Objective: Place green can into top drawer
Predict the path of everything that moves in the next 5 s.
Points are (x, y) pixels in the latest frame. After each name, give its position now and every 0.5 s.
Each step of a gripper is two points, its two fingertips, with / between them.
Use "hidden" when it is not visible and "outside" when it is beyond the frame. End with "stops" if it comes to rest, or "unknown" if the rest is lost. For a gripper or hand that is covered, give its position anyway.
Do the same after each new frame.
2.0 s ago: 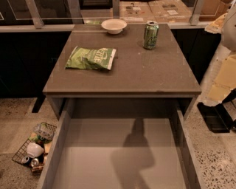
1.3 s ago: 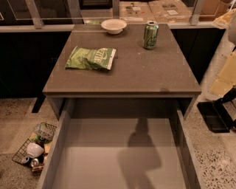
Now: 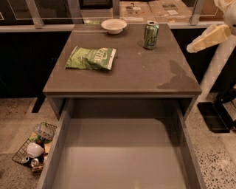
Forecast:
robot gripper with yellow fingers: (188, 49)/(216, 1) (172, 56)/(201, 20) (163, 58)/(195, 27) (156, 55)/(189, 30) (145, 50)/(178, 28) (138, 44)/(169, 25) (135, 42)/(167, 24) (137, 42)/(168, 25) (138, 41)/(166, 28) (138, 39)/(162, 27) (139, 35)/(154, 28)

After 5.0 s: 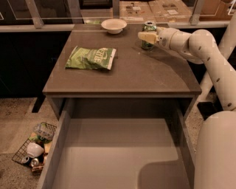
green soda can: (149, 36) (146, 36) (145, 37) (145, 34) (150, 30) (158, 34) (158, 46) (147, 77) (139, 110) (137, 118) (136, 122)
robot gripper with yellow fingers: (139, 35)/(154, 28) (139, 35)/(150, 28) (138, 34)/(147, 28) (139, 33)/(148, 26) (143, 29)/(153, 21) (149, 33)/(161, 24) (149, 45)/(162, 35) (138, 78)/(152, 65) (131, 113)/(145, 99) (130, 121)/(142, 107) (129, 125)/(140, 111)

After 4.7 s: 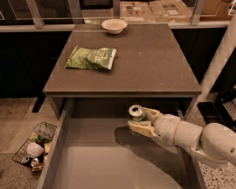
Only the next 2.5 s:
green soda can: (136, 120) (136, 123) (135, 125) stops
robot gripper with yellow fingers: (129, 124)/(141, 109) (129, 126)/(140, 111) (128, 128)/(139, 114) (128, 129)/(138, 115) stops

